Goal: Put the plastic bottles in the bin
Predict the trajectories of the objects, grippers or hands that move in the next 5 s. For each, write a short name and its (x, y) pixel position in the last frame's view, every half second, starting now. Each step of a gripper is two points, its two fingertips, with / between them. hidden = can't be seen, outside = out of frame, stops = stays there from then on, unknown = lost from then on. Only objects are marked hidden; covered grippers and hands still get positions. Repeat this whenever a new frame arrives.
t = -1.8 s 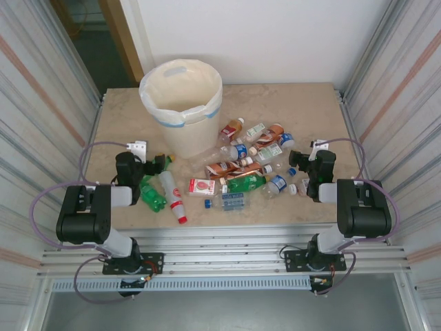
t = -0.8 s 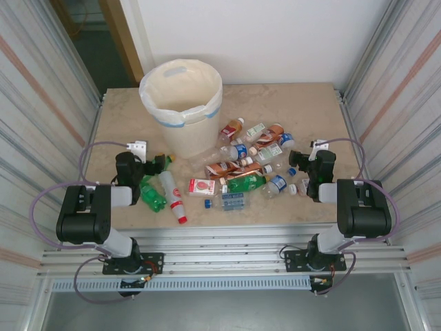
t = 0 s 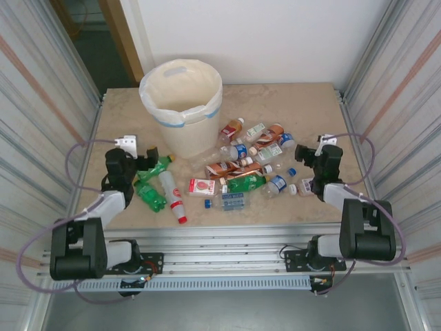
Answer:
green bottle with yellow cap: (150, 195) (150, 195) (150, 195) (150, 195) (148, 195) (145, 195) (141, 184) (133, 159) (131, 130) (154, 88) (178, 65)
robot's left gripper: (128, 147)/(152, 147) (115, 163)/(139, 155) (117, 197)/(138, 182) (130, 206)/(149, 192) (134, 205)/(151, 191) (137, 203)/(149, 194) (136, 201)/(146, 192) (129, 178)/(140, 170) (128, 138)/(141, 132) (149, 94)/(163, 91) (173, 70)/(187, 70)
robot's right gripper: (303, 145)/(326, 150) (313, 138)/(337, 146) (317, 139)/(341, 149) (318, 141)/(341, 152) (313, 138)/(338, 148) (314, 138)/(340, 148) (315, 132)/(340, 142) (314, 117)/(340, 128) (309, 118)/(335, 129) (309, 123)/(335, 134) (309, 127)/(335, 138)

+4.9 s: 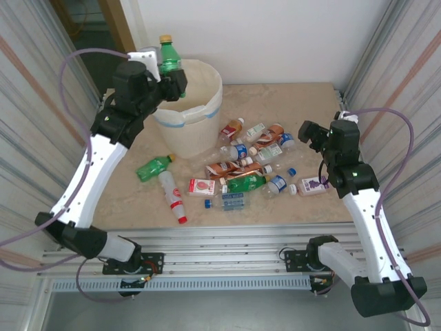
green bottle with yellow cap: (172, 68) (193, 60) (189, 81) (195, 94) (195, 101) (195, 107) hidden hidden hidden hidden hidden
robot's left gripper: (167, 75)/(181, 73) (187, 64)/(200, 65) (184, 83)/(196, 86) (190, 99)/(201, 102) (188, 98)/(204, 104) (181, 79)/(203, 85) (159, 70)/(187, 74) (143, 132)/(170, 131) (128, 156)/(153, 153) (135, 164)/(158, 163) (139, 165)/(161, 164)
robot's right gripper: (309, 126)/(335, 136) (309, 130)/(334, 141) (309, 137)/(335, 149) (310, 136)/(335, 148) (310, 136)/(336, 148) (312, 136)/(337, 149) (313, 135)/(338, 148) (315, 135)/(340, 148) stops

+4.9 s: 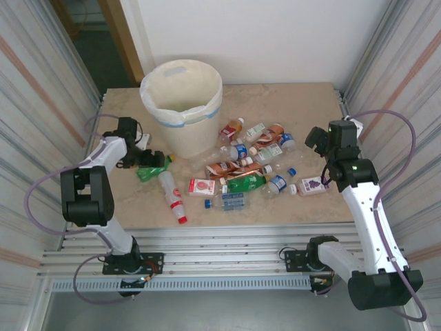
green bottle with yellow cap: (154, 168) (150, 168) (143, 164) (138, 158) (137, 143) (150, 110) (172, 68) (177, 79) (183, 89) hidden hidden
robot's left gripper: (139, 164)/(161, 164) (139, 166)/(159, 166) (140, 170)/(154, 169) (136, 165)/(148, 164) (130, 145)/(144, 142) (139, 117)/(154, 116) (166, 70)/(181, 73) (183, 77)/(196, 83) (180, 89)/(192, 94) (174, 84)/(194, 92) (168, 70)/(194, 77)
robot's right gripper: (318, 135)/(343, 148) (316, 136)/(341, 149) (315, 136)/(340, 149) (316, 136)/(341, 149) (315, 135)/(340, 148) (313, 137)/(337, 149) (316, 135)/(340, 148) (319, 136)/(344, 150) (320, 135)/(345, 149) (322, 136)/(347, 150) (325, 139)/(350, 154)

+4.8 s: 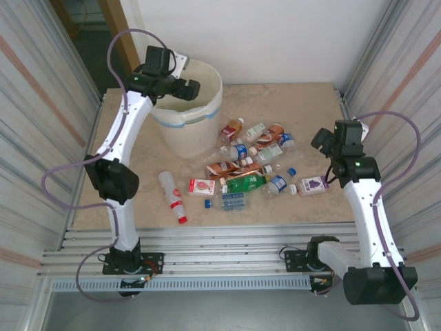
white bottle with red cap: (173, 197) (173, 197) (173, 197) (173, 197) (172, 197) (170, 198) (164, 193) (159, 168) (165, 123) (171, 78) (176, 64)
robot's left gripper: (172, 80)/(194, 88) (162, 64)/(191, 73) (173, 131)/(200, 137) (158, 185)/(182, 181) (158, 196)/(178, 189) (161, 200)/(176, 194) (162, 196)/(171, 192) (151, 171)/(160, 168) (151, 129)/(160, 128) (163, 64)/(174, 65) (175, 52)/(185, 55)
robot's right gripper: (324, 138)/(348, 152) (326, 140)/(350, 155) (325, 142)/(350, 156) (325, 144)/(349, 159) (325, 143)/(349, 158) (324, 144)/(348, 159) (323, 142)/(346, 157) (320, 140)/(343, 156) (322, 140)/(345, 155) (324, 142)/(347, 158) (328, 147)/(352, 163)

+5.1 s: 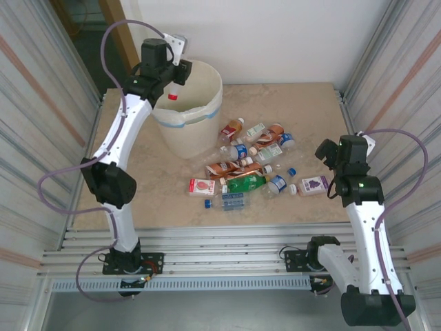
white bottle with red cap: (176, 66) (175, 78) (178, 88) (184, 104) stops
clear bottle with purple grape label: (310, 186) (310, 186) (310, 186) (310, 186) (310, 186) (310, 186) (310, 186) (311, 186) (313, 184) (316, 174) (312, 156)
robot's left gripper: (176, 60)/(186, 63) (171, 72)/(183, 77) (167, 78)/(186, 87) (163, 72)/(188, 82) (165, 94)/(193, 103) (172, 128)/(198, 134) (170, 132)/(195, 135) stops
robot's right gripper: (329, 147)/(353, 163) (332, 150)/(357, 167) (334, 160)/(357, 178) (329, 175)/(349, 195) (313, 176)/(329, 196) (309, 175)/(324, 194) (306, 174)/(322, 193) (306, 175)/(320, 193) (308, 177)/(319, 191) (313, 167)/(323, 180) (310, 146)/(321, 158)

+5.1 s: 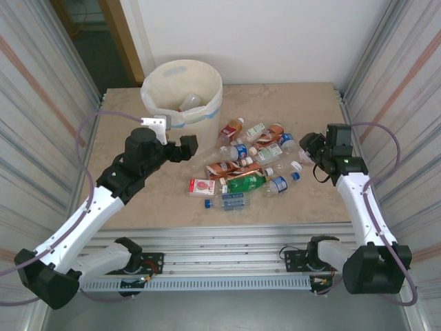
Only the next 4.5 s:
clear bottle with purple grape label: (311, 152) (284, 126) (246, 121) (235, 121) (227, 120) (215, 110) (199, 96) (181, 80) (183, 84) hidden
robot's left gripper: (169, 135)/(194, 137) (196, 140)/(216, 146) (222, 139)/(238, 148) (230, 135)/(241, 140) (227, 134)/(235, 137) (214, 129)/(224, 133) (178, 81)/(190, 87) (172, 89)/(182, 93) (174, 93)/(183, 97) (168, 90)/(185, 96)
robot's right gripper: (306, 141)/(317, 153) (273, 119)/(285, 128) (239, 115)/(251, 121) (226, 117)/(238, 122) (220, 117)/(236, 124) (248, 106)/(268, 114) (308, 126)/(332, 139) (317, 131)/(341, 147) (314, 137)/(337, 153) (299, 162)/(320, 178)

